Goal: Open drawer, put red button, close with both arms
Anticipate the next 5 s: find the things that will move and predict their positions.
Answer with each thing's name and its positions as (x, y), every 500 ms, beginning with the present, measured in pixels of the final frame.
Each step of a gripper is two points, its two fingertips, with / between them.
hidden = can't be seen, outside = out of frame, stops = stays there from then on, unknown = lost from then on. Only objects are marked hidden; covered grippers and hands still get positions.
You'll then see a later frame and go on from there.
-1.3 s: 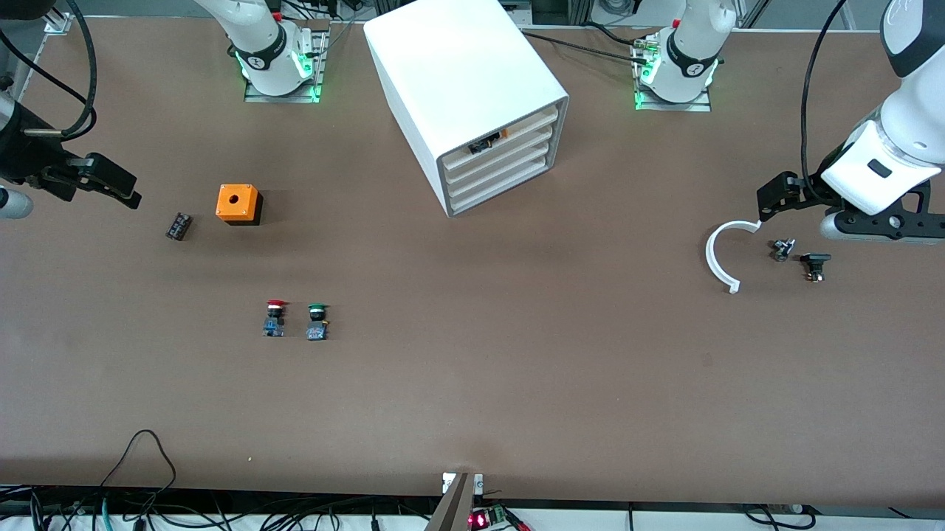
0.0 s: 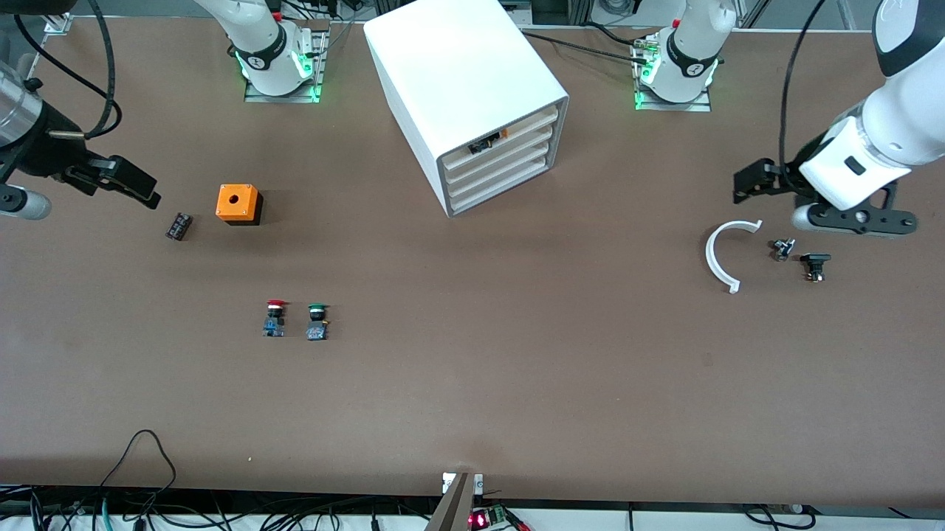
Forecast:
red push button: (275, 317) (275, 317) (275, 317) (275, 317) (275, 317) (275, 317) (275, 317) (273, 319) (270, 319) (291, 305) (351, 284)
white cabinet drawer: (481, 121) (481, 121) (481, 121) (481, 121) (481, 121) (481, 121) (481, 121) (481, 121) (485, 126) (500, 151) (519, 182)
robot's left gripper: (734, 197)/(790, 203) (688, 178)/(729, 202) (647, 174)/(667, 203) (589, 170)/(597, 199) (536, 163)/(541, 183) (525, 158)/(525, 176) (517, 147)/(516, 162) (506, 134)/(505, 144) (508, 142)/(508, 144) (527, 176)/(528, 178) (546, 202)/(546, 204)
robot's right gripper: (98, 190)/(154, 203) (118, 195)/(174, 206) (147, 255)/(197, 258) (195, 299)/(238, 302) (231, 317)/(271, 318) (250, 323)/(287, 324) (260, 324)/(282, 325) (263, 328)/(276, 328) (256, 328)/(270, 328) (277, 309)/(292, 312) (335, 288)/(348, 297)

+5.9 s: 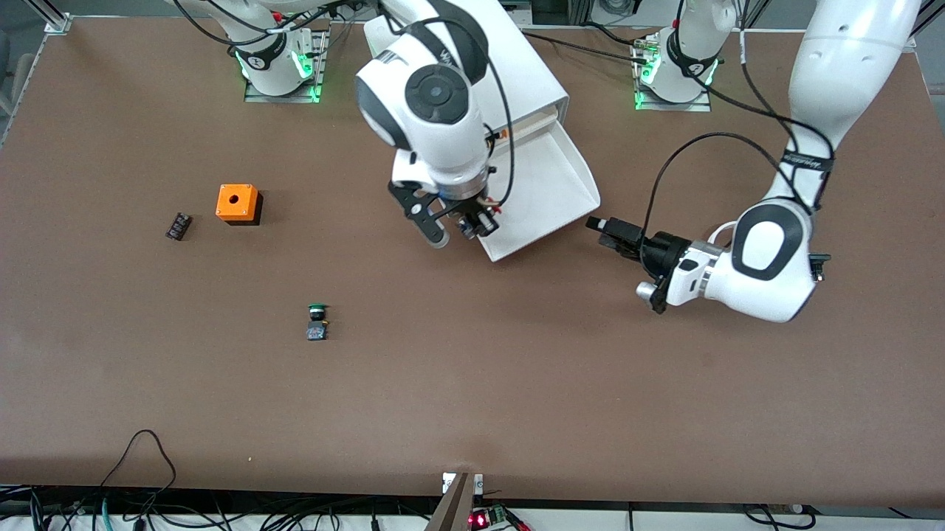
red push button: (481, 217) (508, 216) (528, 216) (527, 216) (527, 217) (527, 217) (527, 217) (527, 217) (527, 217) hidden hidden
white cabinet drawer: (523, 189) (523, 189) (523, 189) (523, 189) (523, 189) (523, 189) (523, 189) (522, 188) (518, 181) (504, 158) (490, 136)
robot's left gripper: (586, 222)/(596, 238) (638, 242)/(669, 249) (651, 269)/(687, 268) (641, 274)/(678, 269) (616, 272)/(654, 265) (615, 285)/(653, 276) (603, 290)/(640, 277) (545, 274)/(580, 256) (522, 244)/(557, 228) (503, 221)/(539, 207) (487, 198)/(523, 187)
robot's right gripper: (465, 219)/(475, 231) (505, 206)/(513, 218) (516, 213)/(524, 227) (492, 222)/(509, 259) (393, 251)/(422, 289) (286, 276)/(331, 301) (199, 274)/(249, 290) (134, 255)/(187, 264) (77, 218)/(136, 224) (70, 199)/(129, 204) (78, 179)/(135, 183)

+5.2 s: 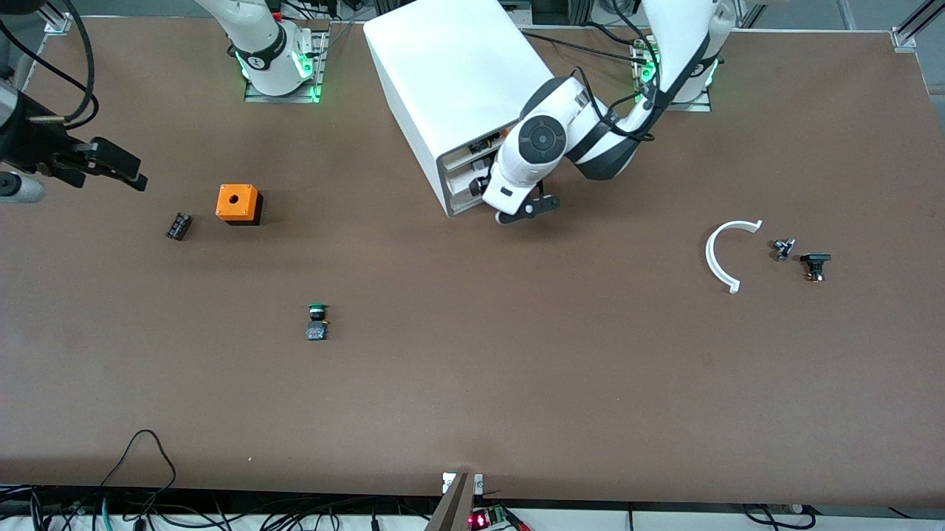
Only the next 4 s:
robot's left gripper: (481, 189)/(517, 178) (474, 179)/(511, 168) (483, 187)/(521, 178) (580, 233)/(625, 232) (657, 243)/(707, 252) (753, 223)/(812, 234) (789, 175)/(853, 177) stops
robot's right gripper: (85, 183)/(142, 186) (96, 194)/(153, 197) (88, 194)/(147, 197) (88, 196)/(147, 199) (84, 204)/(143, 207) (83, 205)/(143, 208) (79, 208)/(139, 211) (81, 209)/(144, 211) (93, 211)/(158, 211)

